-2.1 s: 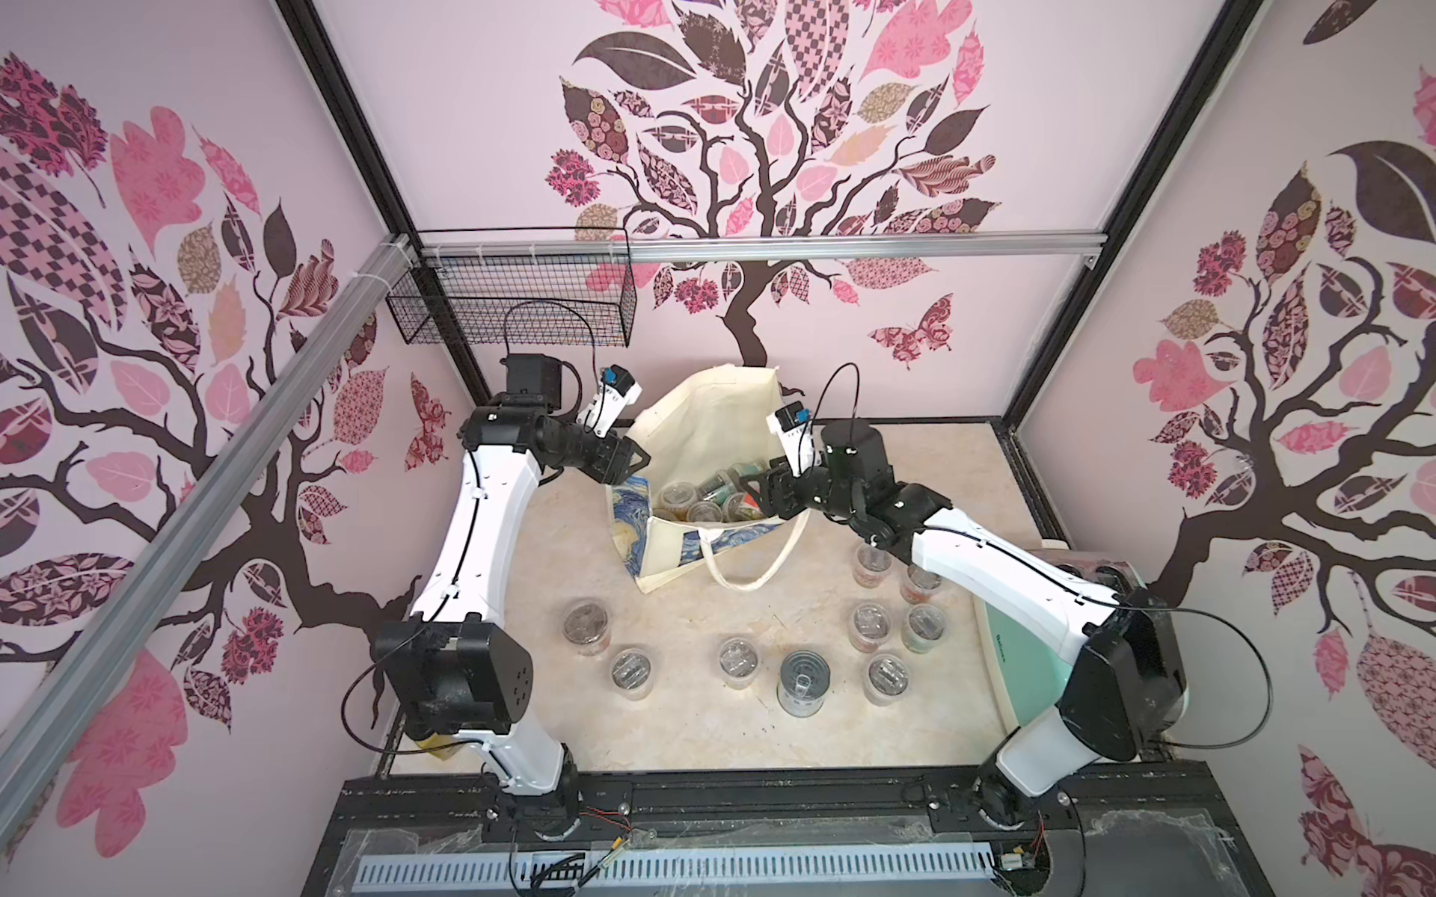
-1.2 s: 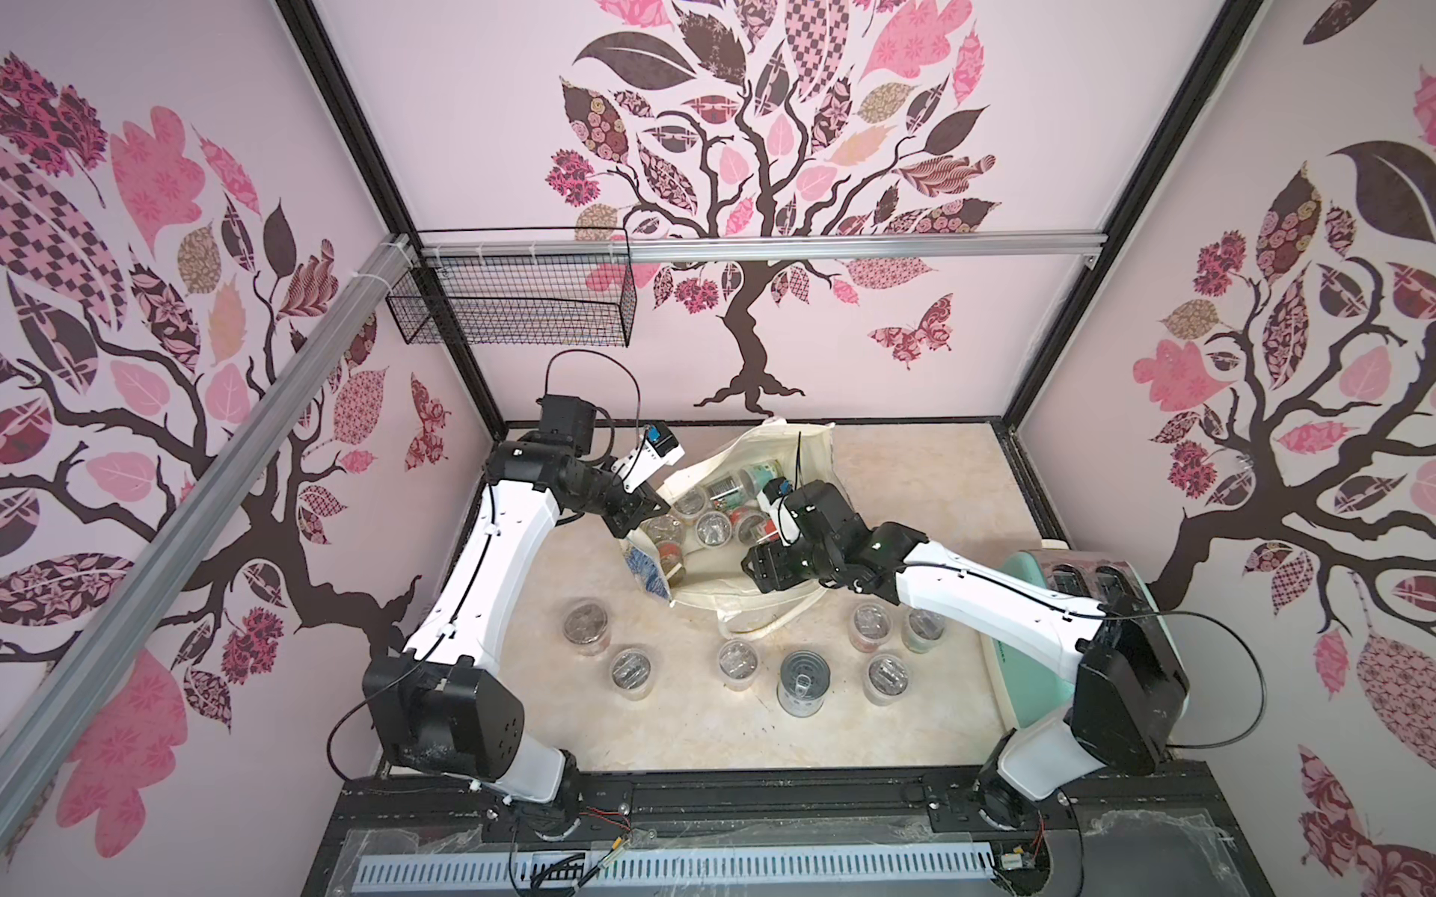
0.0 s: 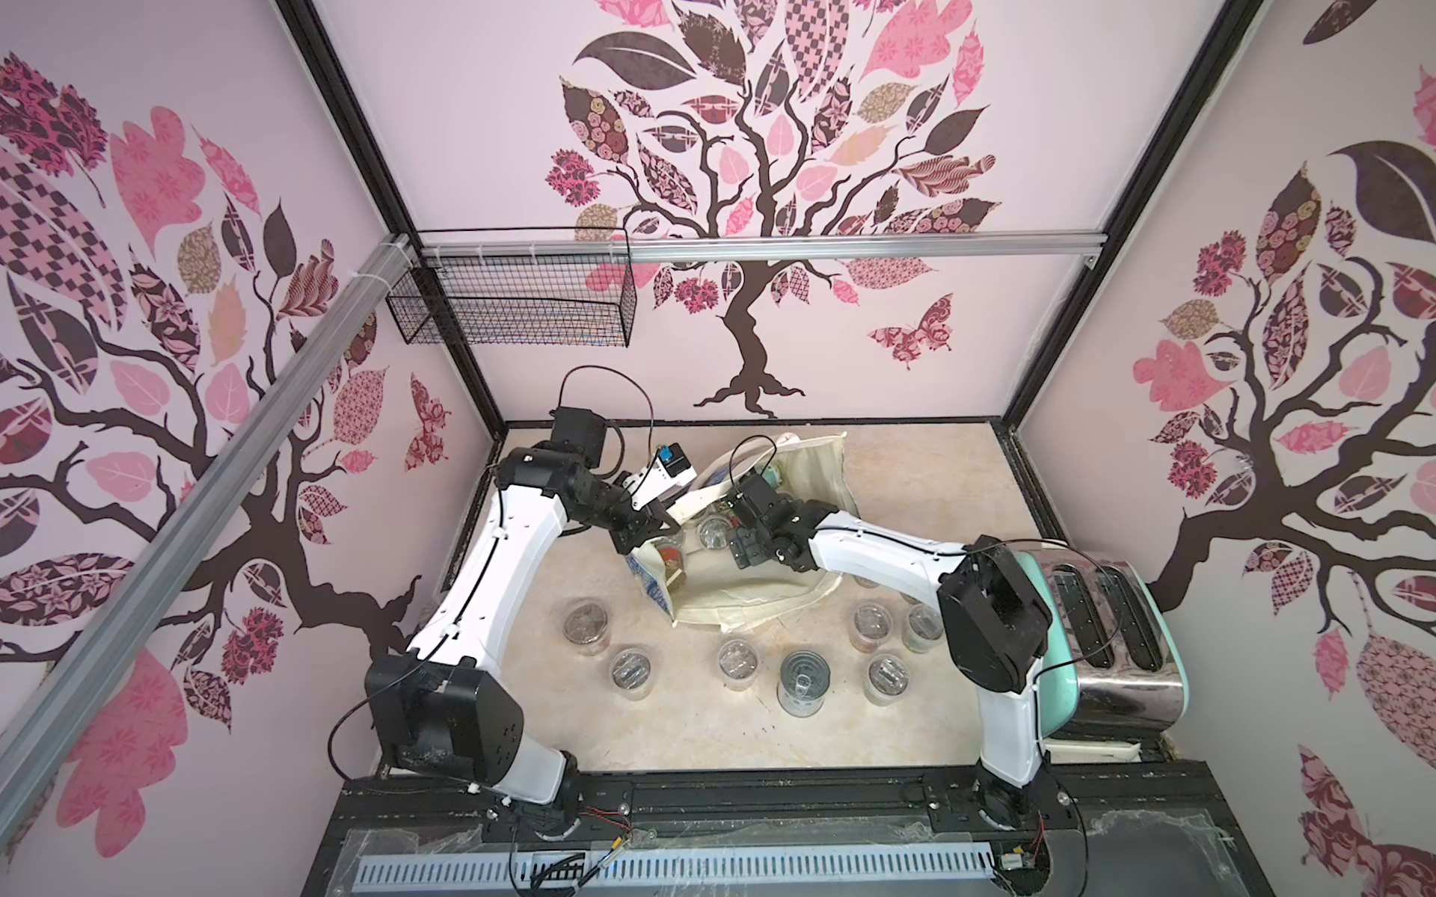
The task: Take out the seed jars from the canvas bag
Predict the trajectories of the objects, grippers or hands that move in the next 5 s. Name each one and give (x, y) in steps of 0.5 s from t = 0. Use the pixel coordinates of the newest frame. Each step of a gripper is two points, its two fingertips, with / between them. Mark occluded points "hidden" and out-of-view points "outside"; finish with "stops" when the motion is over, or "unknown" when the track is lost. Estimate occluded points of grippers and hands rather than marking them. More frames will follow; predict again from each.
cream canvas bag: (738, 529) (738, 529) (737, 525) (723, 501) (716, 483) stops
clear seed jar with reddish label: (749, 534) (752, 534) (757, 532) (774, 517) (817, 521) (839, 564) (809, 595) hidden hidden hidden hidden
seed jar with bright red label: (669, 558) (669, 558) (670, 556) (670, 535) (672, 516) (675, 509) (675, 509) (675, 509) (675, 509) hidden hidden
robot's left gripper: (675, 527)/(676, 530) (674, 525)/(676, 528) (673, 516)/(674, 518) (659, 475)/(661, 477) (643, 455)/(646, 456) stops
robot's right gripper: (740, 537)/(787, 515) (757, 534)/(793, 517) (759, 531)/(791, 517) (756, 500)/(792, 485) (799, 502)/(838, 484) (830, 570)/(865, 546) (797, 580)/(822, 548) (799, 588)/(820, 558) (803, 589)/(825, 559) (806, 594)/(827, 566) (816, 582)/(833, 555)

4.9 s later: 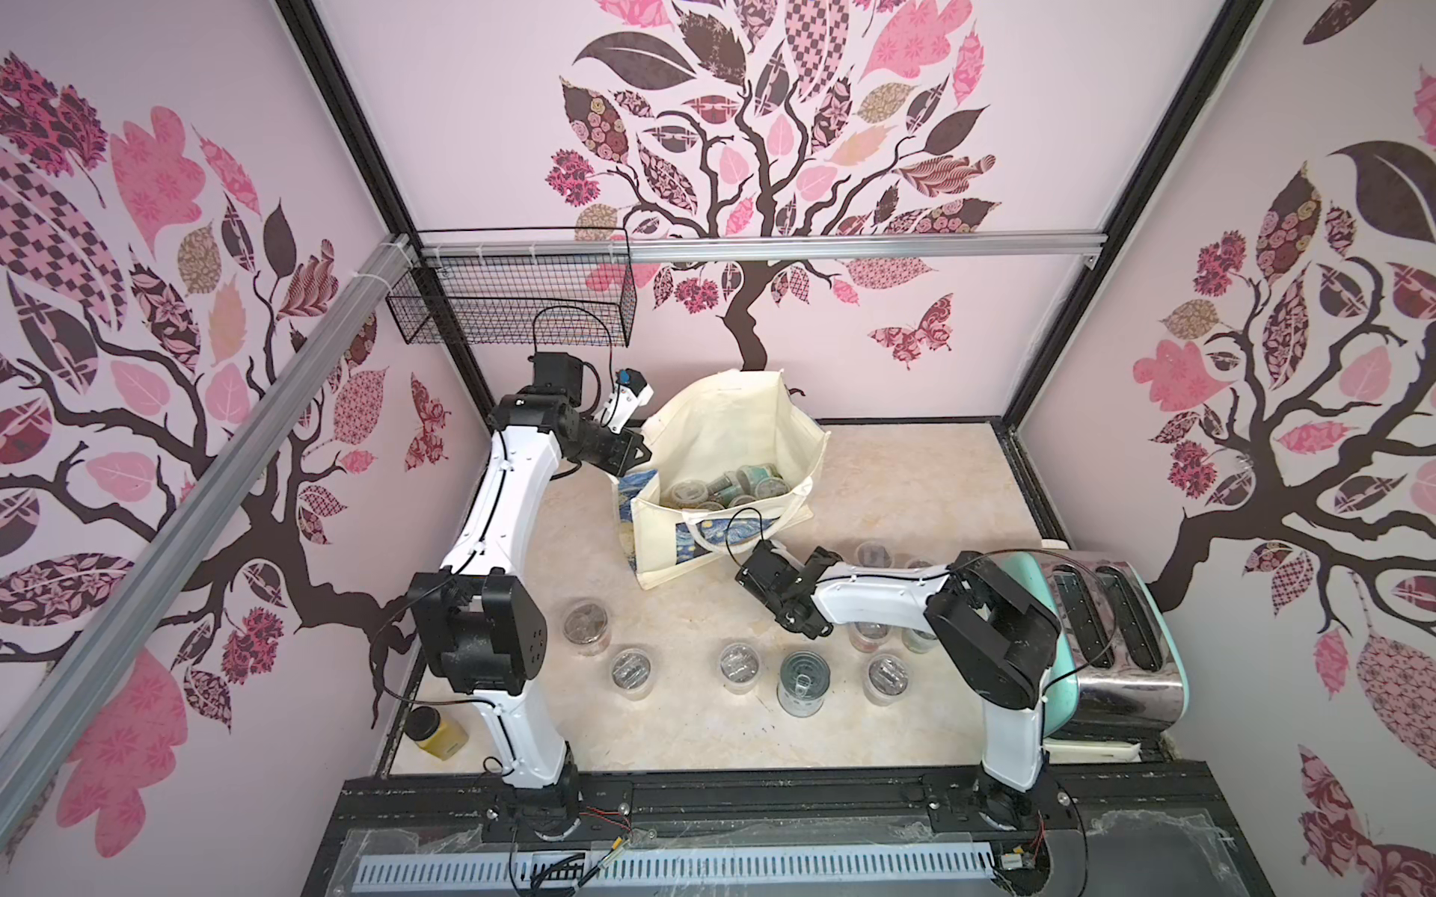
cream canvas bag: (720, 475) (722, 473) (722, 473) (722, 473) (720, 475) (721, 485) (725, 501) (734, 517) stops
robot's left gripper: (644, 455)/(647, 456) (644, 456)/(646, 457) (644, 457)/(646, 458) (643, 457)/(645, 458) (643, 458)/(645, 459) (651, 465)/(653, 466) (663, 486)/(665, 488) (662, 482)/(664, 484) (673, 494)/(675, 496) stops
robot's right gripper: (815, 583)/(834, 555) (808, 574)/(826, 546) (804, 580)/(826, 547) (786, 594)/(815, 556) (765, 584)/(803, 544) (759, 574)/(795, 522) (725, 546)/(765, 512) (719, 585)/(756, 559) (726, 571)/(773, 546) (721, 527)/(771, 519) (691, 514)/(736, 500)

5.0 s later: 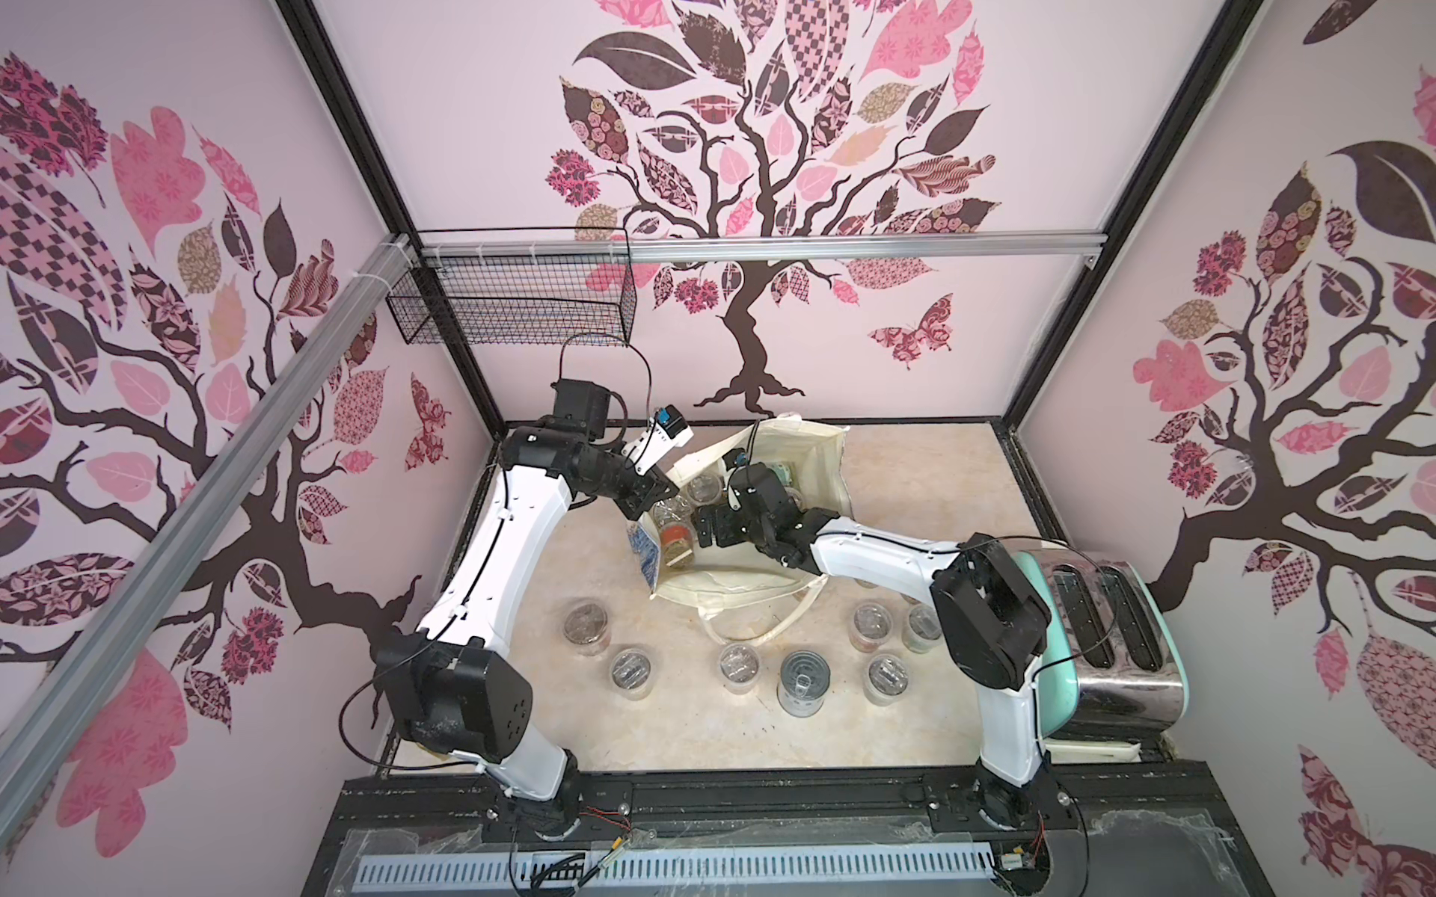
seed jar with yellow label: (705, 489) hidden hidden hidden hidden hidden hidden hidden hidden hidden (679, 514)
seed jar with green label: (776, 475) (765, 475) (752, 471) hidden hidden hidden hidden (749, 471) (746, 471) (749, 471) hidden
robot's left gripper: (673, 489)/(675, 492) (676, 484)/(677, 487) (673, 485)/(675, 488) (667, 494)/(669, 496) (660, 496)/(662, 498) (661, 495)/(662, 497) (662, 496)/(664, 498) (661, 489)/(663, 491) (660, 494)/(662, 497) (653, 507)/(655, 509) (653, 512)/(655, 514)
robot's right gripper: (691, 514)/(736, 500) (675, 500)/(720, 486) (668, 495)/(707, 487) (681, 494)/(715, 488) (693, 486)/(727, 482) (679, 483)/(719, 475) (672, 491)/(709, 487) (655, 509)/(692, 498) (662, 503)/(694, 497) (672, 503)/(700, 498) (686, 493)/(713, 488)

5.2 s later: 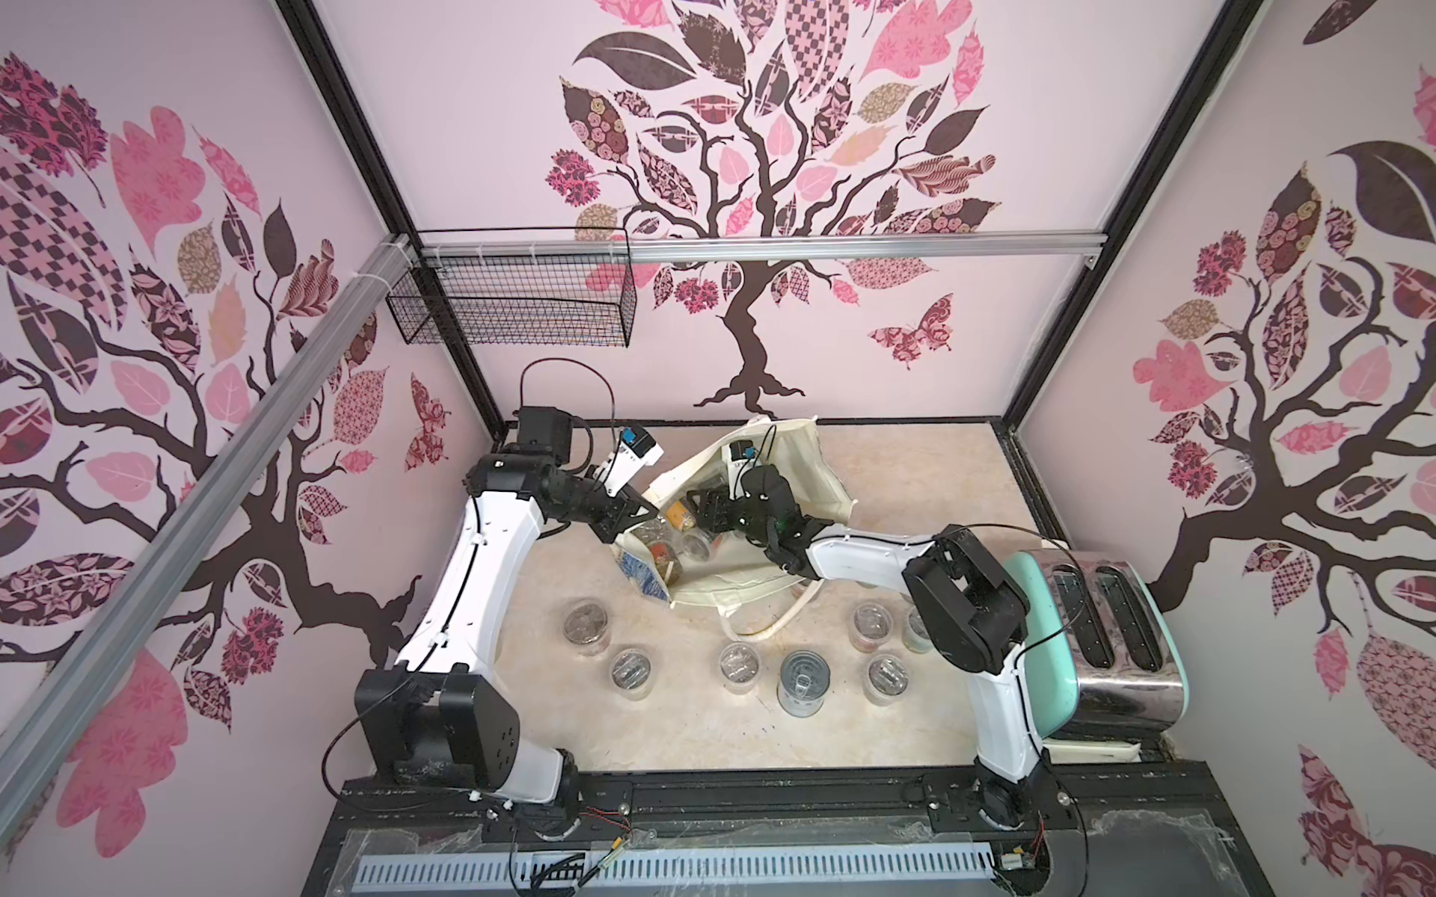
seed jar with bright red label: (662, 556) (662, 556) (675, 553) (688, 554) hidden hidden hidden hidden (696, 549) stops
robot's left gripper: (653, 511)/(655, 513) (653, 511)/(655, 513) (651, 505)/(653, 507) (646, 487)/(648, 489) (623, 475)/(655, 503) (648, 465)/(684, 504) (647, 487)/(679, 534) (644, 502)/(647, 504) (641, 483)/(643, 486) (659, 485)/(661, 487) (665, 502)/(667, 504)
robot's right gripper: (687, 490)/(715, 485) (673, 494)/(705, 480) (659, 507)/(690, 489) (660, 536)/(689, 511) (674, 555)/(703, 523) (673, 560)/(704, 523) (673, 560)/(705, 522) (669, 550)/(704, 512) (665, 558)/(700, 523) (690, 537)/(733, 513) (716, 513)/(761, 499)

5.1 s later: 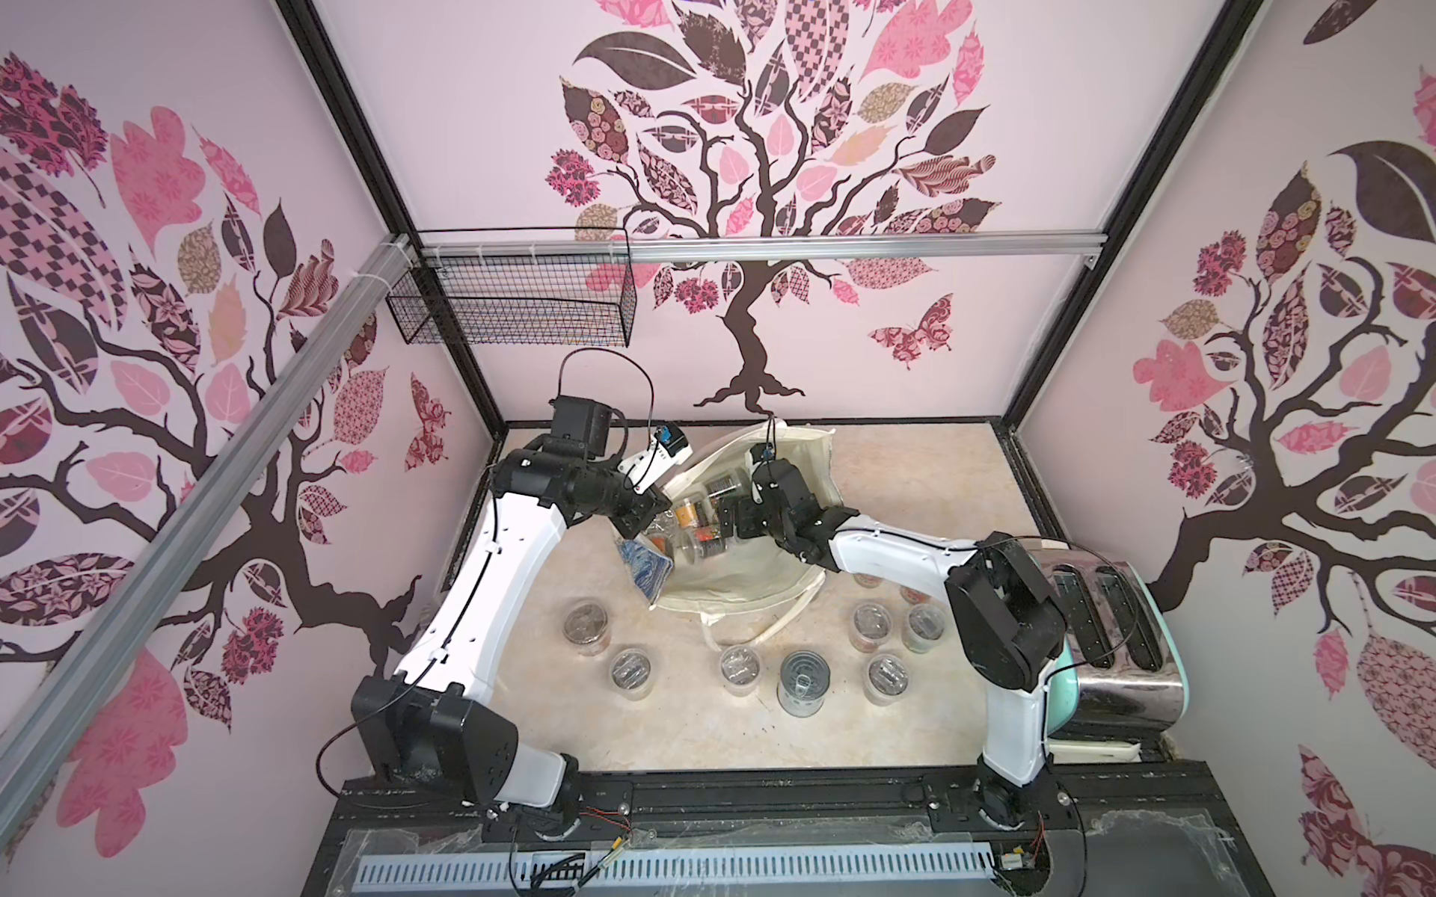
robot's right gripper: (715, 504)/(761, 495) (715, 510)/(759, 522) (694, 543)/(739, 539) (687, 549)/(732, 542) (685, 545)/(729, 540) (680, 537)/(725, 530) (676, 542)/(720, 534) (674, 542)/(719, 537) (682, 542)/(721, 539) (691, 517)/(729, 518) (684, 538)/(731, 535)

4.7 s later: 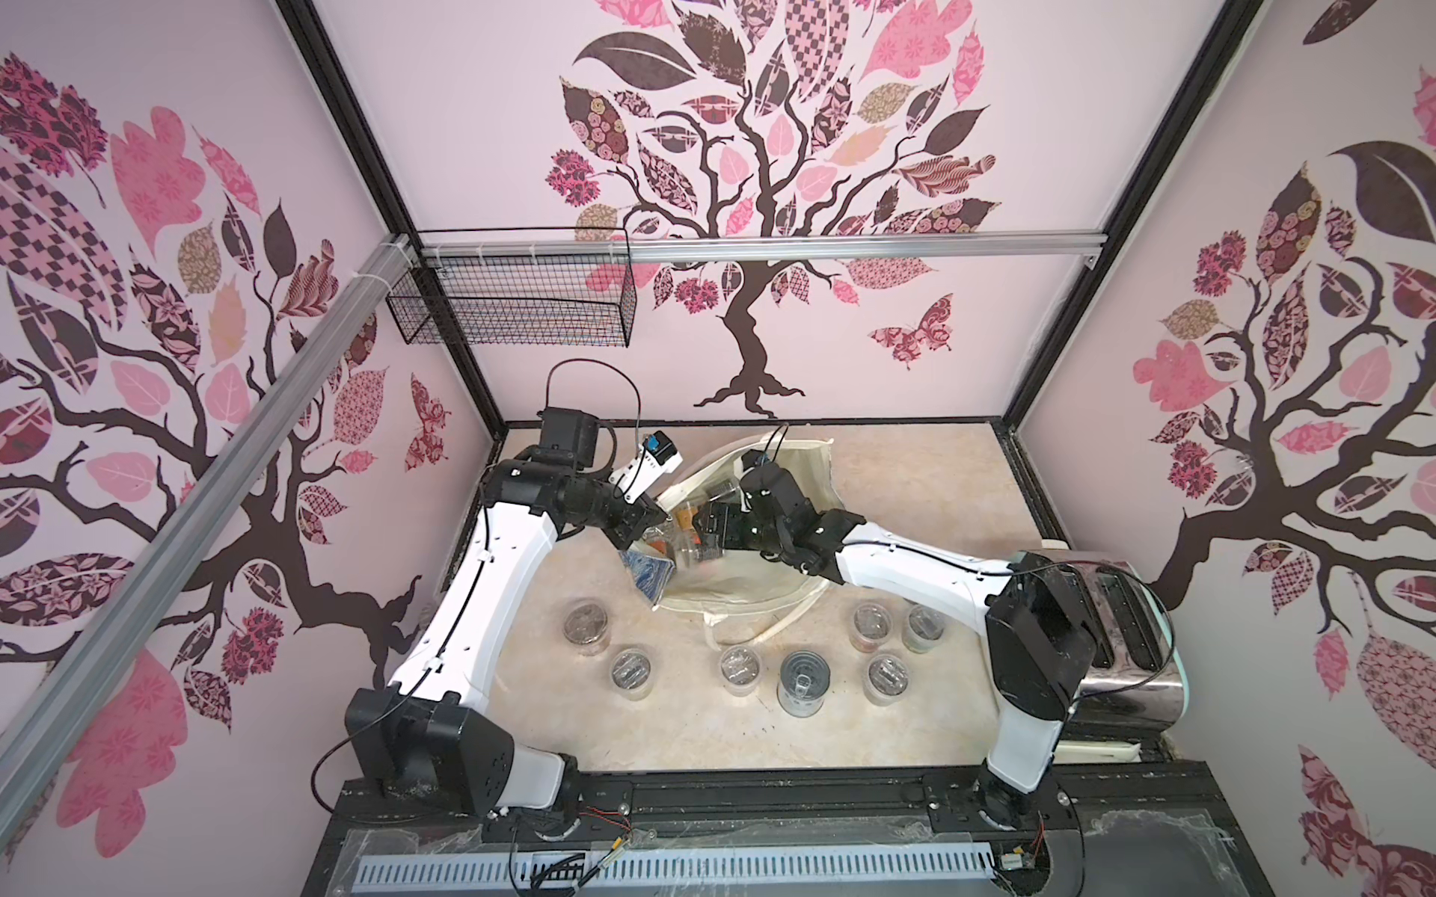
cream canvas bag: (731, 527) (731, 527) (731, 527) (731, 527) (731, 527) (725, 514) (716, 490) (716, 484) (717, 489) (724, 511) (729, 520)
seed jar with bright red label: (702, 549) (702, 549) (702, 549) (705, 546) (718, 531) (747, 531) (778, 576) (805, 619) (808, 620) (802, 625) (814, 621)
small clear jar with pale seeds: (738, 671) (738, 671) (738, 671) (738, 671) (738, 671) (738, 670) (732, 675) (709, 702) stops
robot's left gripper: (661, 515)/(663, 517) (662, 517)/(665, 519) (662, 517)/(665, 519) (663, 516)/(665, 519) (662, 514)/(664, 516) (657, 492)/(660, 494) (631, 449)/(634, 450) (632, 440)/(634, 442) (648, 457)/(650, 459) (664, 505)/(666, 507) (670, 513)/(672, 515)
robot's right gripper: (691, 519)/(733, 519) (681, 546)/(728, 543) (672, 542)/(719, 538) (679, 552)/(715, 546) (700, 524)/(732, 525) (736, 514)/(764, 516) (797, 543)/(828, 544) (804, 568)/(839, 568) (779, 518)/(812, 510) (714, 522)/(753, 510) (709, 538)/(754, 519)

